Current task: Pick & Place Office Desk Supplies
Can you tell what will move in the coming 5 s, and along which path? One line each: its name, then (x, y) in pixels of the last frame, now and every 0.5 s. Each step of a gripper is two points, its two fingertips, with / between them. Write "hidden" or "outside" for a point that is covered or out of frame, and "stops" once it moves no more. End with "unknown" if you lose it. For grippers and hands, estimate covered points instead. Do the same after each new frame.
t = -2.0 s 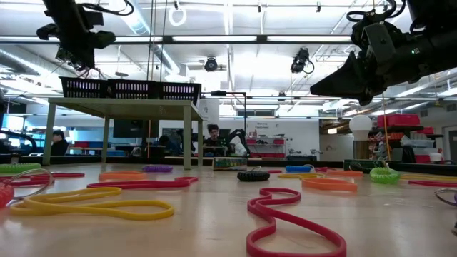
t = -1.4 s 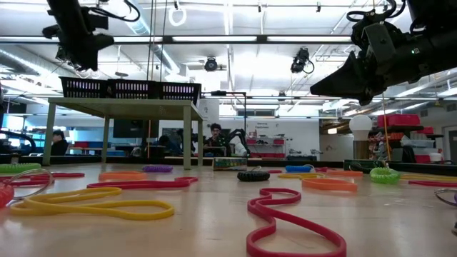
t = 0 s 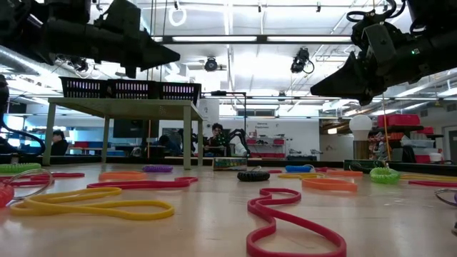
black spiral wristband: (253, 176) (253, 176) (253, 176) (253, 176) (253, 176) (253, 176) (255, 176) (260, 169) (251, 130) (228, 84) (218, 72)
robot's left gripper: (180, 57)/(180, 57) (184, 74)/(184, 74) (183, 80)/(183, 80) (183, 81)/(183, 81) (184, 81)/(184, 81) (182, 92)/(182, 92) (196, 113)/(196, 112) (216, 115)/(216, 114) (198, 104)/(202, 92) (212, 86)/(222, 67) (215, 82)/(217, 79)
robot's right gripper: (311, 90)/(311, 91) (311, 90)/(311, 91) (307, 94)/(307, 95) (307, 94)/(307, 94) (296, 81)/(296, 82) (303, 126)/(303, 129) (264, 168)/(271, 169) (262, 176)/(265, 176) (255, 120)/(256, 120) (234, 79)/(236, 80) (229, 67)/(232, 69)

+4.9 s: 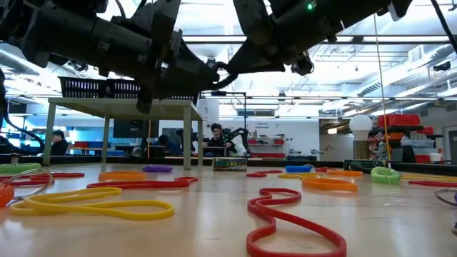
black spiral wristband: (222, 76) (201, 57) (180, 39) (155, 42) (146, 74) hidden hidden hidden hidden hidden hidden
robot's left gripper: (214, 84)/(218, 77) (207, 72)/(208, 71) (180, 40)/(180, 39) (151, 41)/(152, 41) (141, 78)/(142, 78) (142, 84)/(147, 83) (144, 58)/(147, 57) (170, 41)/(170, 41) (172, 49)/(172, 48) (172, 61)/(172, 61) (172, 62)/(173, 61)
robot's right gripper: (229, 68)/(231, 69) (225, 67)/(238, 73) (225, 81)/(232, 84) (230, 91)/(231, 92) (229, 90)/(230, 90) (229, 90)/(230, 90) (230, 90)/(230, 90) (229, 90)/(230, 90) (229, 100)/(230, 101) (289, 78)/(289, 78) (329, 84)/(330, 84)

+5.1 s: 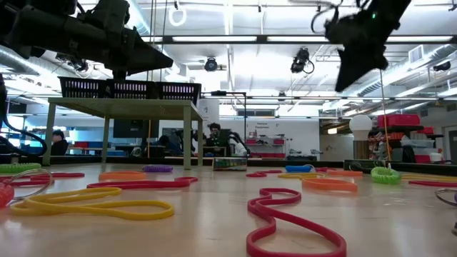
yellow Crayola crayon box: (364, 166) (364, 166) (364, 166) (364, 166) (358, 166) (346, 166) (345, 166) (343, 166) stops
robot's right gripper: (338, 92)/(339, 93) (355, 141)/(364, 141) (352, 147)/(378, 150) (350, 159)/(381, 162) (340, 159)/(369, 163) (328, 143)/(350, 145) (350, 153)/(361, 153) (360, 161)/(361, 160) (357, 159)/(361, 159) (346, 157)/(355, 158) (345, 158)/(353, 161)

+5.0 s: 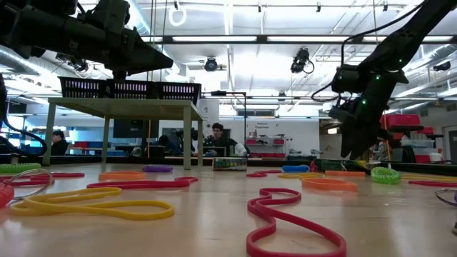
yellow Crayola crayon box: (339, 166) (338, 166) (337, 166) (332, 149) (320, 125) (276, 92) (230, 117) (216, 132) (206, 141) stops
robot's right gripper: (345, 158)/(353, 161) (340, 163)/(346, 165) (344, 161)/(344, 161) (339, 138)/(339, 138) (327, 104)/(327, 104) (282, 66)/(282, 66) (229, 95)/(229, 95) (212, 114)/(212, 114) (205, 119)/(206, 112) (195, 117)/(199, 103) (205, 81)/(209, 69)

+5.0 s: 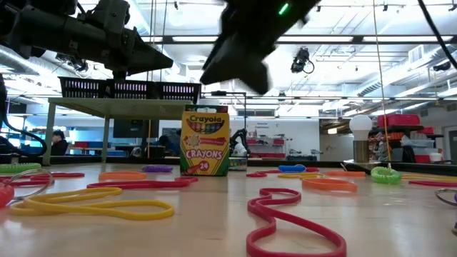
robot's left gripper: (172, 62)/(173, 62) (172, 62)/(173, 62) (172, 63)/(172, 63) (174, 48)/(174, 48) (178, 38)/(178, 38) (204, 23)/(204, 23) (232, 38)/(233, 35) (233, 34)/(234, 32) (218, 70)/(223, 61) (212, 103)/(217, 98) (211, 120)/(213, 119)
robot's right gripper: (205, 81)/(209, 69) (285, 75)/(285, 75) (307, 60)/(307, 60) (308, 79)/(308, 79) (305, 79)/(305, 79) (306, 81)/(306, 81) (307, 82)/(307, 82) (312, 92)/(312, 93) (317, 97)/(317, 98) (313, 94)/(313, 94) (313, 94)/(313, 94)

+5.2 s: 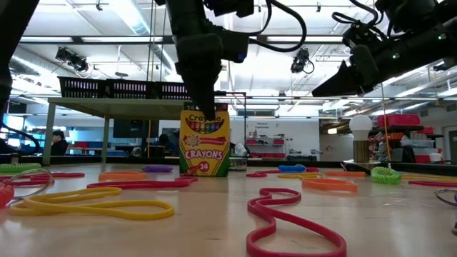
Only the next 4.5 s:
yellow Crayola crayon box: (204, 141) (200, 77) (194, 20) (185, 52) (183, 71) (182, 79) (185, 83) stops
robot's left gripper: (212, 119)/(212, 118) (218, 32)/(219, 28) (191, 9)/(191, 8) (186, 41)/(186, 41) (184, 62)/(184, 61) (185, 69)/(185, 69) (189, 73)/(189, 72) stops

